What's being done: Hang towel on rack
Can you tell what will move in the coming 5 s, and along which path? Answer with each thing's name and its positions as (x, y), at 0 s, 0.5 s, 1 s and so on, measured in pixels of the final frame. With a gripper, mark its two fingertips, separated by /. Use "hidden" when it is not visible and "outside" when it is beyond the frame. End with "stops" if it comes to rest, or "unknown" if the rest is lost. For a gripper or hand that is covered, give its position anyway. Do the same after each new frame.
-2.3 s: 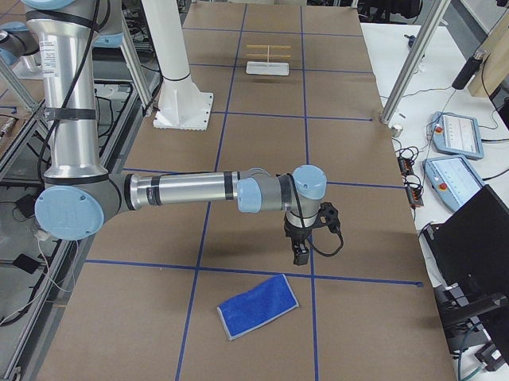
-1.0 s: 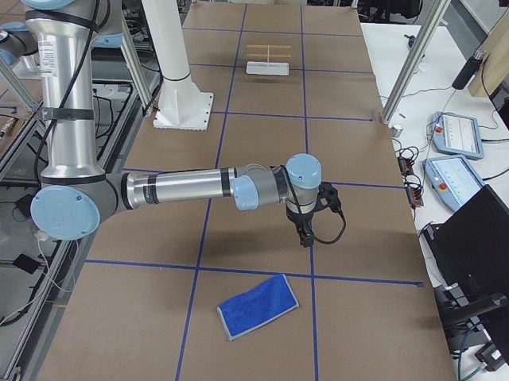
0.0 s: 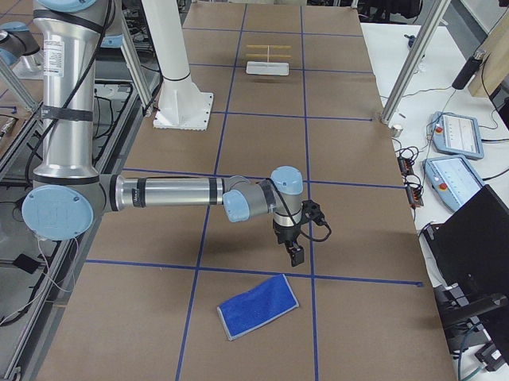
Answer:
blue towel: (258, 306) (258, 306) (258, 306) (258, 307) (259, 308) (261, 309) (272, 286) (287, 257) (309, 211) (304, 170) (300, 130)
robot's left gripper: outside outside outside outside outside outside outside outside outside outside (304, 17)/(309, 16)
robot's right gripper: (282, 244)/(295, 264) (274, 265)/(287, 284) (272, 275)/(284, 292) (270, 275)/(283, 292) (273, 281)/(280, 290) (278, 283)/(278, 284) (288, 266)/(288, 266) (303, 237)/(303, 238) (320, 193)/(320, 193) (322, 141)/(322, 141) (305, 109)/(305, 109)

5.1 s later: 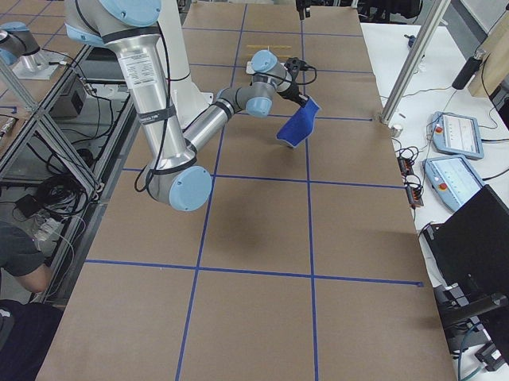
blue towel: (299, 124) (292, 111) (285, 99) (277, 86) (277, 85) (278, 86) (279, 86) (279, 86) (279, 84) (281, 76) (284, 68)
robot's left gripper: (303, 20)/(308, 18) (295, 39)/(303, 37) (289, 58)/(300, 56) (286, 63)/(299, 61) (282, 68)/(294, 67) (281, 69)/(293, 67) (287, 70)/(289, 69) (288, 69)/(288, 69) (289, 64)/(289, 64) (290, 55)/(290, 55) (290, 51)/(290, 51)
robot's right gripper: (303, 105)/(303, 105) (287, 81)/(288, 81) (282, 73)/(282, 73) (280, 67)/(280, 67) (280, 66)/(280, 66) (281, 67)/(281, 67) (281, 68)/(281, 68) (280, 67)/(281, 67) (278, 67)/(288, 74) (296, 84)/(308, 95) (318, 111)/(326, 126)

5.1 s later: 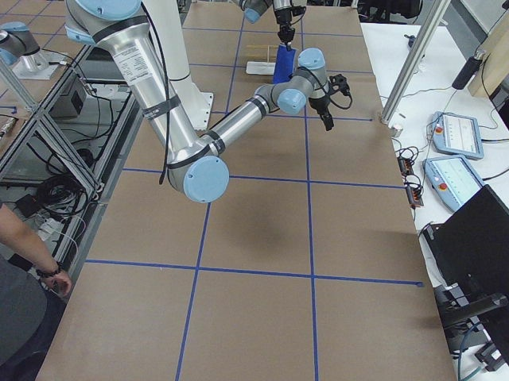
blue towel: (284, 67) (283, 61) (283, 56) (282, 52) (282, 55) (282, 57) stops
robot's left gripper: (289, 51)/(290, 51) (287, 45)/(288, 45) (286, 35)/(286, 35) (286, 33)/(286, 33) (285, 34)/(287, 35) (287, 26)/(289, 29) outside/(289, 6) outside outside stops
robot's right gripper: (320, 115)/(328, 130) (332, 149)/(341, 165) (336, 183)/(349, 201) (330, 200)/(343, 219) (322, 217)/(336, 238) (316, 234)/(328, 258) (306, 253)/(313, 280) (296, 263)/(303, 290) (298, 259)/(305, 286) (301, 253)/(310, 280) (300, 253)/(309, 279)

